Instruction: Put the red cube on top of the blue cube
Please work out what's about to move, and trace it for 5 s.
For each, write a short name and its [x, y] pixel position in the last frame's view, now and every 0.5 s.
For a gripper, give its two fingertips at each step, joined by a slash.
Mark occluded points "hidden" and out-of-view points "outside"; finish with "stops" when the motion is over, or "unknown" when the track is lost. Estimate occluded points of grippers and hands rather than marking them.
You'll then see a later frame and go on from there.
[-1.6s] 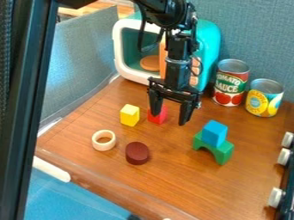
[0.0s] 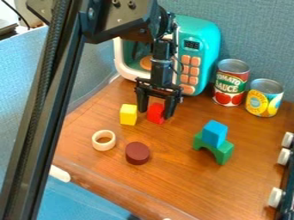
red cube: [157, 113] [158, 113] [172, 112] [206, 112] [228, 119] [223, 116] [218, 114] [220, 119] [216, 119] stops
black robot gripper: [142, 112]/[167, 118] [147, 114]/[168, 118] [162, 115]/[182, 119] [193, 116]/[217, 122] [214, 121]/[239, 130] [209, 118]/[233, 126] [204, 116]/[227, 126] [206, 121]/[229, 130] [203, 121]/[226, 130] [200, 121]/[224, 130] [198, 120]/[229, 131]

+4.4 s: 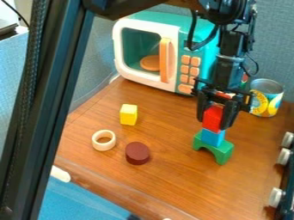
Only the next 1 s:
black robot gripper: [201, 121]/[223, 130] [198, 120]/[228, 131] [195, 114]/[228, 124]

